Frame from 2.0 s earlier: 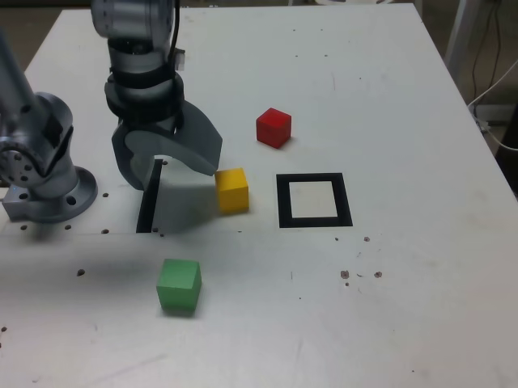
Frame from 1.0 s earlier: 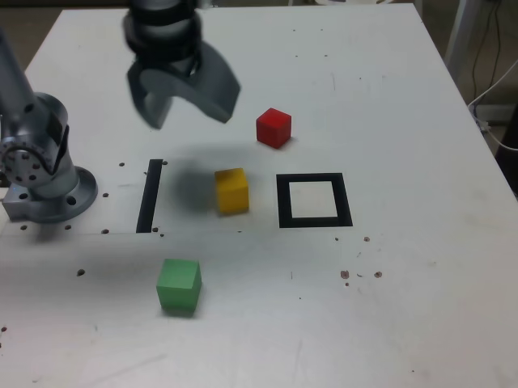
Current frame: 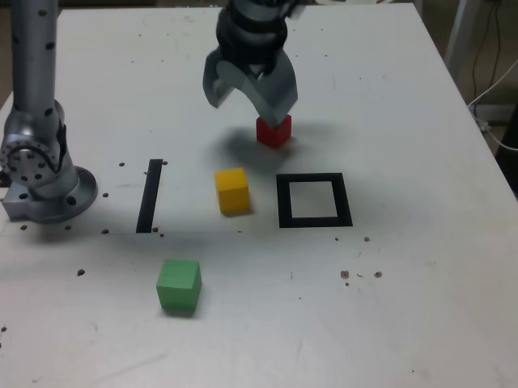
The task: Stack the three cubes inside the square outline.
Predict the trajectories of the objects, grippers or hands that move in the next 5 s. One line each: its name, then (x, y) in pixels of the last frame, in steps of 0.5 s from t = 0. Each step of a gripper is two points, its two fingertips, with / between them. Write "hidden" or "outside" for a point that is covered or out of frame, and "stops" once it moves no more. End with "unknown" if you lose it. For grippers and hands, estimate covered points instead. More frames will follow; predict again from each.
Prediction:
red cube: (274, 128) (274, 128) (274, 128) (274, 128) (276, 125) (278, 123) (299, 159) (309, 178) (312, 187) (315, 192) (315, 192)
gripper: (276, 132)/(228, 100) (282, 151)/(239, 121) (268, 150)/(246, 135) (273, 144)/(258, 134) (278, 144)/(262, 135) (278, 142)/(257, 135) (310, 180)/(287, 178) (319, 201)/(297, 198) (331, 206)/(299, 201) (357, 209)/(286, 197) (305, 172)/(231, 160)

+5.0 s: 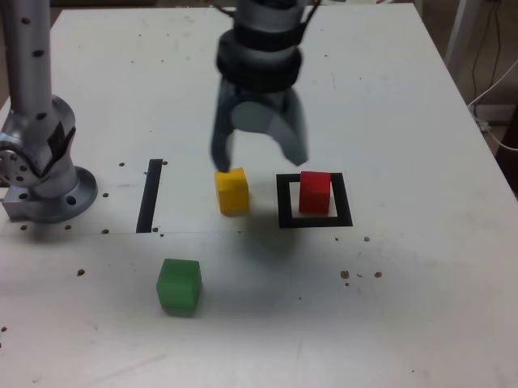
yellow cube: (231, 191) (231, 191) (231, 191) (231, 191) (231, 191) (230, 191) (230, 192) (257, 160) (293, 160) (310, 164) (315, 167)
gripper: (305, 172)/(231, 160) (260, 179)/(190, 170) (260, 192)/(197, 185) (260, 199)/(206, 194) (253, 192)/(211, 189) (247, 193)/(213, 191) (232, 192)/(218, 191) (256, 162)/(241, 161) (305, 160)/(289, 160) (316, 169)/(300, 169) (337, 171)/(305, 170)

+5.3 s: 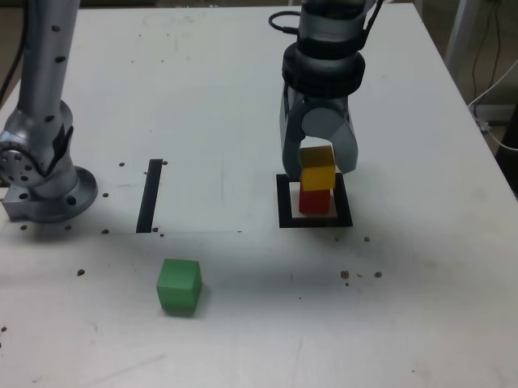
green cube: (179, 285) (179, 285) (179, 285) (179, 285) (179, 285) (179, 285) (168, 284) (161, 281) (184, 233) (243, 144) (275, 136)
gripper: (357, 171)/(301, 169) (362, 165)/(290, 161) (309, 141)/(229, 133) (238, 227)/(158, 205) (224, 279)/(146, 253) (199, 305)/(140, 289) (187, 290)/(155, 286) (167, 291)/(153, 289) (183, 249)/(176, 248) (240, 132)/(233, 131) (279, 126)/(271, 126)

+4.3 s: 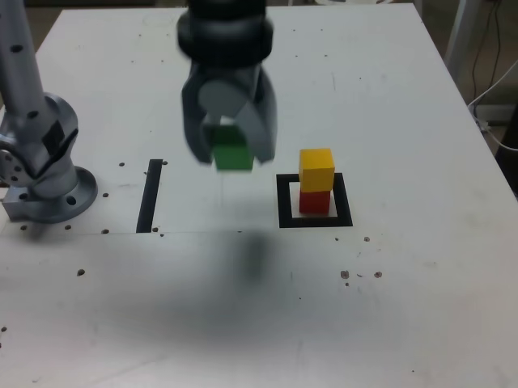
green cube: (232, 147) (264, 139) (296, 130) (312, 135) (321, 139) (322, 141) (321, 144) stops
gripper: (229, 159)/(222, 158) (273, 120)/(266, 120) (292, 136)/(284, 135) (309, 142)/(299, 141) (323, 148)/(308, 148) (332, 152)/(307, 151) (338, 154)/(306, 153) (354, 155)/(302, 153) (367, 150)/(294, 146) (345, 147)/(272, 140) (284, 125)/(204, 117)

